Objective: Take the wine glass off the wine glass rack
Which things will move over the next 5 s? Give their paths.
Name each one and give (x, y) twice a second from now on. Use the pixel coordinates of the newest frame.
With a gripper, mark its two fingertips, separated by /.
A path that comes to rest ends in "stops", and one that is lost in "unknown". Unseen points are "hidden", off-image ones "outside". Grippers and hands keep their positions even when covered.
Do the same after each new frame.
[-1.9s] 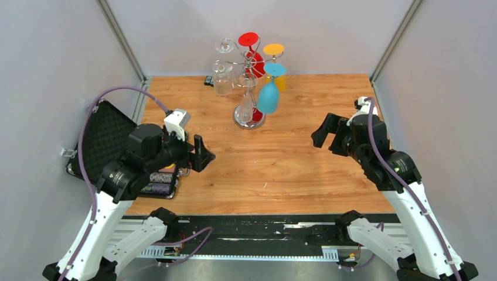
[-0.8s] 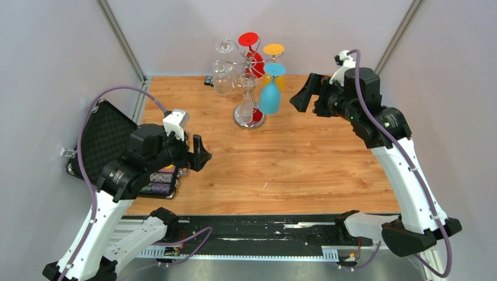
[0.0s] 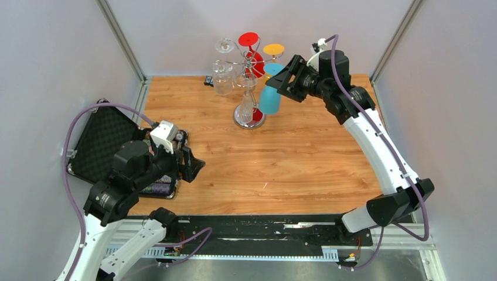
robot's right gripper: (268, 82)/(278, 89) (258, 81)/(263, 87) (253, 86)/(257, 91) (251, 83)/(254, 88) (252, 81)/(254, 84) (252, 81)/(252, 81) (251, 84)/(252, 85) (248, 85)/(249, 86) (244, 82)/(245, 83) (241, 80)/(242, 80) (244, 77)/(244, 78)

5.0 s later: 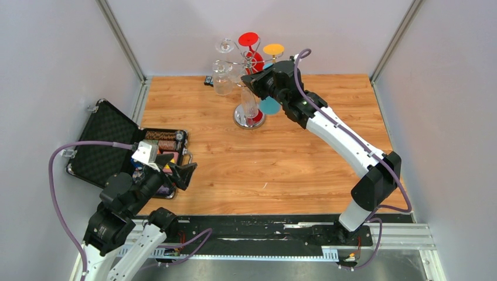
clear champagne flute: (247, 95) (249, 95) (252, 95) (257, 101) (267, 112) (280, 126) (282, 135) (268, 136) (249, 135) (231, 134) (221, 139)
robot's left gripper: (174, 154)/(196, 162) (174, 154)/(195, 162) (173, 154)/(195, 162) (172, 154)/(194, 161) (179, 153)/(200, 160) (191, 154)/(209, 160) (198, 153)/(215, 155) (206, 156)/(220, 156) (215, 163)/(225, 161) (217, 167)/(227, 165) (219, 166)/(227, 163)
robot's right gripper: (244, 76)/(245, 77) (250, 74)/(250, 75) (256, 76)/(256, 76) (262, 79)/(262, 80) (270, 92)/(271, 93) (283, 118)/(283, 119) (284, 136)/(285, 136) (274, 159)/(274, 158) (251, 179)/(251, 178) (237, 173)/(237, 172) (228, 181)/(229, 179)

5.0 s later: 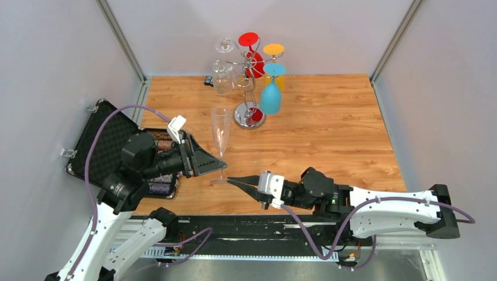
clear champagne flute: (221, 140) (217, 140) (219, 139) (221, 139) (224, 143) (229, 157) (229, 169) (229, 176) (228, 181) stops
robot's left gripper: (219, 166)/(227, 163) (222, 166)/(225, 165) (223, 165)/(225, 165) (224, 165)/(224, 165) (224, 169)/(224, 169) (223, 182)/(223, 182) (219, 194)/(219, 194) (217, 203)/(217, 203) stops
robot's right gripper: (227, 181)/(228, 179) (221, 182)/(221, 180) (222, 182)/(222, 181) (221, 189)/(224, 179) (242, 183)/(250, 163) (251, 155)/(262, 135) (248, 165)/(252, 147) (250, 172)/(250, 153) (244, 171)/(243, 156) (243, 172)/(242, 163) (241, 171)/(240, 168)

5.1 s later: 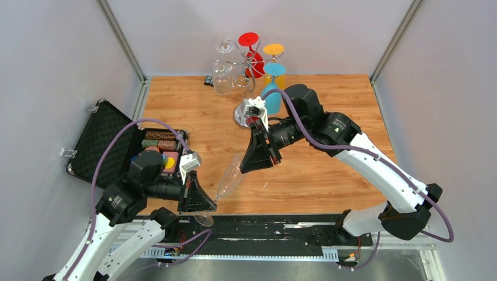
clear champagne flute: (227, 182) (228, 184) (235, 189) (260, 165) (291, 144) (323, 123) (340, 110) (344, 107) stops
robot's left gripper: (216, 207)/(216, 207) (216, 204)/(217, 208) (212, 191)/(219, 206) (207, 181)/(217, 196) (204, 173)/(216, 188) stops
robot's right gripper: (241, 171)/(240, 168) (241, 171)/(241, 171) (247, 176)/(246, 176) (268, 153)/(268, 152) (304, 121)/(305, 121) (329, 105)/(330, 105) (344, 95)/(345, 95) (349, 94)/(350, 95) (347, 95)/(348, 96) (346, 87)/(354, 89) (340, 71)/(354, 75)

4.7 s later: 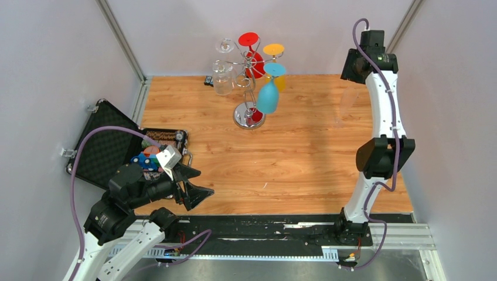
robot's right gripper: (346, 78)/(357, 81) (332, 66)/(346, 70) (306, 72)/(316, 78) (295, 70)/(301, 79) (284, 68)/(288, 77) (281, 68)/(284, 75) (281, 69)/(282, 72) (282, 67)/(282, 68) (282, 65)/(282, 66) (283, 64)/(283, 65) (280, 68)/(280, 68)

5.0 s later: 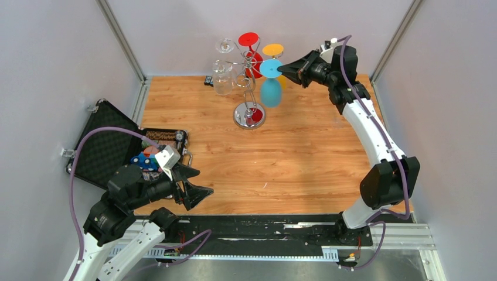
blue wine glass: (271, 85) (270, 83) (269, 81) (268, 79) (269, 80) (275, 84) (282, 89) (288, 103) (287, 125) (271, 142) (255, 144)
robot's left gripper: (200, 172)/(213, 188) (200, 172)/(213, 188) (200, 172)/(213, 188) (200, 172)/(213, 188) (200, 172)/(213, 188) (200, 172)/(213, 188) (200, 172)/(213, 188) (202, 171)/(216, 185) (206, 172)/(221, 181) (210, 170)/(225, 172) (215, 167)/(227, 165)
robot's right gripper: (279, 68)/(279, 68) (275, 67)/(275, 68) (276, 60)/(277, 61) (278, 60)/(278, 61) (279, 61)/(280, 62) (285, 65)/(285, 66) (293, 71)/(293, 72) (299, 86)/(299, 87) (293, 114)/(293, 114) (274, 139)/(275, 139) (263, 158)/(263, 158)

